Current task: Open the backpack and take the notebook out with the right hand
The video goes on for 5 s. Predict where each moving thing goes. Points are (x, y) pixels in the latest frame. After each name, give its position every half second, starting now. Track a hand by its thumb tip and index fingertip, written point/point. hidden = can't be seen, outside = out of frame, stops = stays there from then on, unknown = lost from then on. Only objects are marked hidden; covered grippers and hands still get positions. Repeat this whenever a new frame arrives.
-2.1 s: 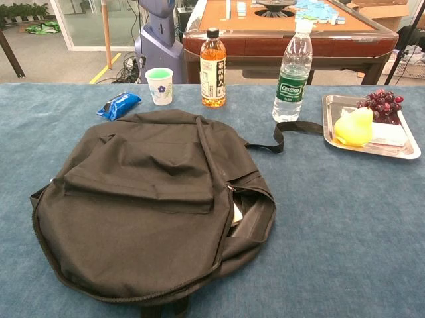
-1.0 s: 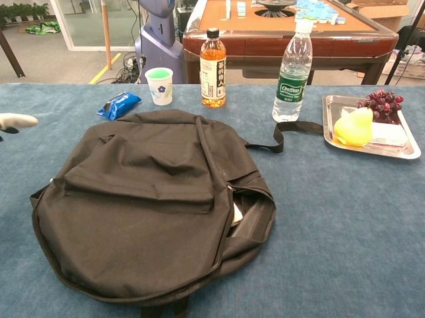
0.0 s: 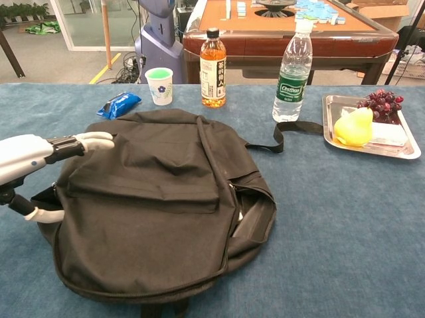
black backpack: (154, 205) (156, 204) (156, 195) (154, 182) (148, 172) (141, 169) (141, 169) (140, 172) (139, 175) (139, 177) (138, 179)
brown spiral notebook: (181, 197) (182, 197) (182, 197) (180, 197) (173, 195) (168, 193) stops
left robot hand: (70, 214)/(114, 145) (86, 188)/(120, 158) (91, 154)/(115, 144) (87, 123)/(107, 116) (83, 110)/(102, 102) (81, 103)/(100, 99) (82, 104)/(101, 100) (83, 107)/(102, 103) (83, 108)/(103, 105) (82, 110)/(101, 107) (80, 113)/(99, 110)
right robot hand: outside outside outside outside (418, 198)/(384, 97) (371, 237)/(284, 141) (278, 240)/(203, 162) (230, 237)/(166, 171) (203, 233)/(147, 175) (190, 237)/(138, 181) (188, 245)/(137, 189)

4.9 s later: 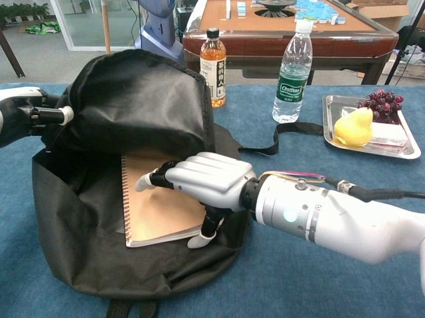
black backpack: (138, 178) (137, 180) (137, 180) (136, 182) (136, 182) (137, 182) (139, 182) (139, 185) (138, 191) (138, 198) (138, 206)
brown spiral notebook: (167, 195) (167, 195) (167, 194) (163, 188) (161, 178) (165, 174) (160, 161) (175, 139) (246, 88) (308, 69) (283, 111)
left robot hand: (80, 113)/(99, 109) (79, 115)/(98, 112) (77, 117)/(97, 114) (76, 118)/(96, 115) (76, 118)/(96, 115) (78, 118)/(97, 115) (78, 115)/(97, 112) (76, 117)/(95, 114) (73, 124)/(93, 120) (72, 124)/(92, 120) (66, 116)/(89, 117)
right robot hand: (188, 245)/(136, 189) (186, 242)/(138, 187) (184, 239)/(135, 188) (172, 230)/(130, 185) (165, 211)/(135, 185) (163, 199)/(157, 197) (162, 169)/(155, 167) (188, 110)/(178, 109) (259, 10)/(244, 16) outside (282, 56)/(270, 64)

